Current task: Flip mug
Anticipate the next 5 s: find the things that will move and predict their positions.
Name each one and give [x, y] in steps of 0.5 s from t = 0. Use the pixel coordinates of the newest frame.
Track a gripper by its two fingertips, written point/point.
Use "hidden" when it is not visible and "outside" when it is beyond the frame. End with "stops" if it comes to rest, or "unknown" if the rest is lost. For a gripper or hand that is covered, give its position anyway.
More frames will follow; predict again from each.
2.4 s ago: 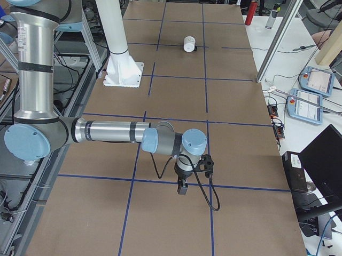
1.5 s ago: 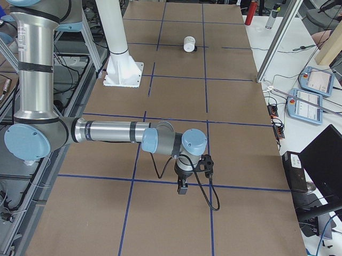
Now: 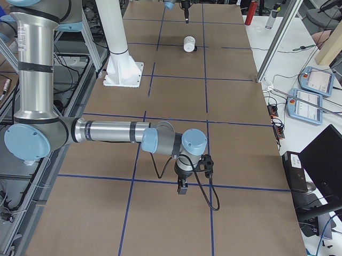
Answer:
white mug: [189, 44] [189, 44] [189, 44] [189, 44] [189, 44] [189, 44] [188, 44] [190, 47] [195, 51] [198, 55] [197, 61]
robot's left gripper: [185, 24]/[185, 25] [187, 33]/[189, 33] [188, 35]/[190, 31] [187, 42]/[188, 36] [187, 43]/[189, 37] [187, 43]/[188, 37] [187, 43]/[188, 39] [188, 42]/[188, 42] [191, 45]/[191, 44] [199, 56]/[199, 56] [198, 69]/[198, 69]

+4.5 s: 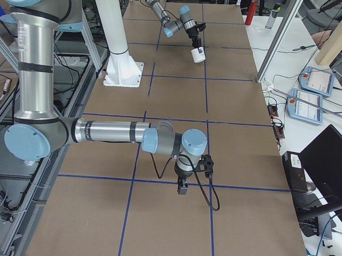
white mug: [198, 55] [197, 61] [195, 66] [193, 70] [190, 71] stops
robot's left gripper: [199, 55]/[199, 55] [198, 68]/[198, 68] [197, 74]/[197, 74] [193, 75]/[193, 75] [190, 76]/[190, 77] [190, 76]/[190, 77] [189, 73]/[191, 77] [190, 54]/[193, 62] [195, 32]/[196, 39] [200, 6]/[198, 13] outside

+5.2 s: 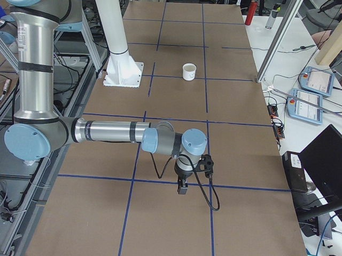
robot's left gripper: outside outside outside outside outside outside/[187, 1] outside/[183, 1] outside/[182, 0] outside outside outside

